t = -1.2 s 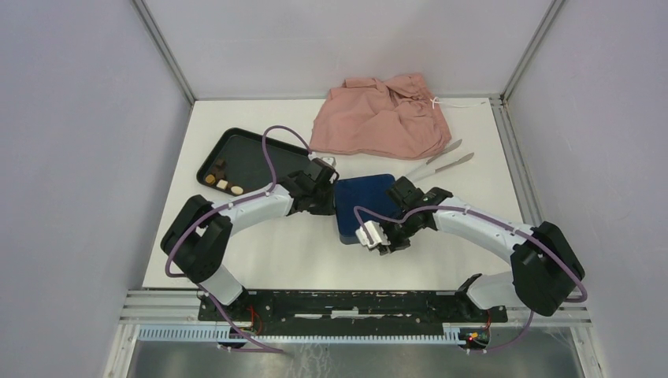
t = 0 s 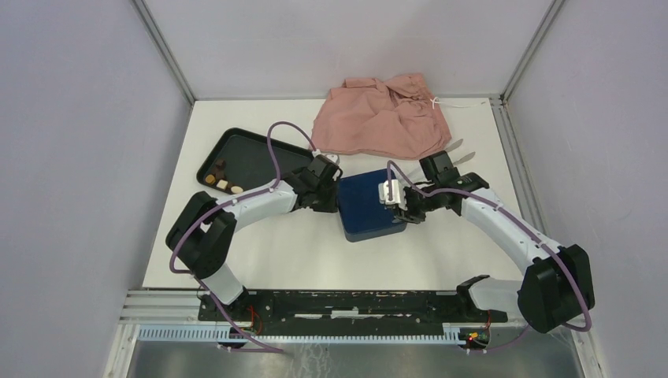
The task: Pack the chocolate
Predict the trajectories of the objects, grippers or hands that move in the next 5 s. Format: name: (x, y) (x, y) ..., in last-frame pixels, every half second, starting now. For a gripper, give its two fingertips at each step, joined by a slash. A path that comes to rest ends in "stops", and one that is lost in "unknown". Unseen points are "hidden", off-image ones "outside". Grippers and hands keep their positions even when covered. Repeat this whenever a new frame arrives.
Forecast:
robot's left gripper: (333, 209)/(337, 209) (334, 210)/(338, 210) (333, 214)/(337, 214) (338, 213)/(342, 214) (338, 212)/(342, 213) (338, 212)/(343, 213) (337, 208)/(344, 209) (337, 206)/(344, 207) (341, 208)/(348, 209) (340, 206)/(349, 207) (330, 197)/(348, 200)
robot's right gripper: (392, 220)/(392, 212) (419, 194)/(420, 192) (402, 217)/(403, 216) (415, 195)/(418, 190) (374, 251)/(371, 245) (375, 233)/(374, 229) (378, 240)/(377, 234) (399, 200)/(409, 177) (401, 203)/(415, 195) (408, 203)/(413, 201) (408, 202)/(412, 201)

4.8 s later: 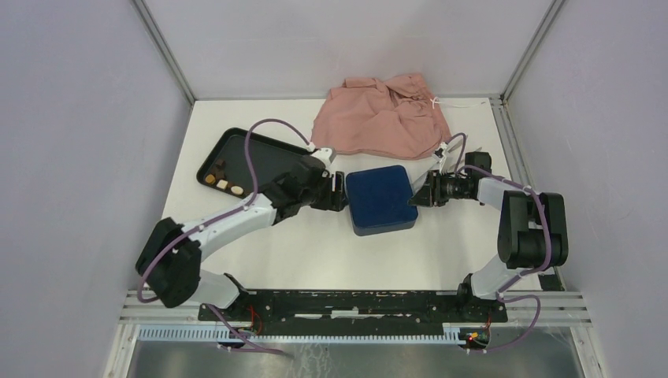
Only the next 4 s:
dark blue square box: (381, 200) (375, 205) (358, 221) (362, 222) (368, 224) stops
robot's left gripper: (329, 198)/(348, 201) (327, 192)/(344, 194) (316, 198)/(334, 201) (325, 207)/(335, 208) (332, 212)/(334, 212) (334, 217)/(336, 217) (327, 228)/(333, 228) (299, 185)/(322, 189) (288, 159)/(313, 167)
robot's right gripper: (408, 202)/(412, 201) (402, 202)/(406, 199) (388, 213)/(392, 204) (395, 217)/(395, 201) (381, 203)/(380, 197) (360, 193)/(360, 192) (386, 199)/(385, 194) (428, 180)/(448, 154) (444, 120)/(480, 103)

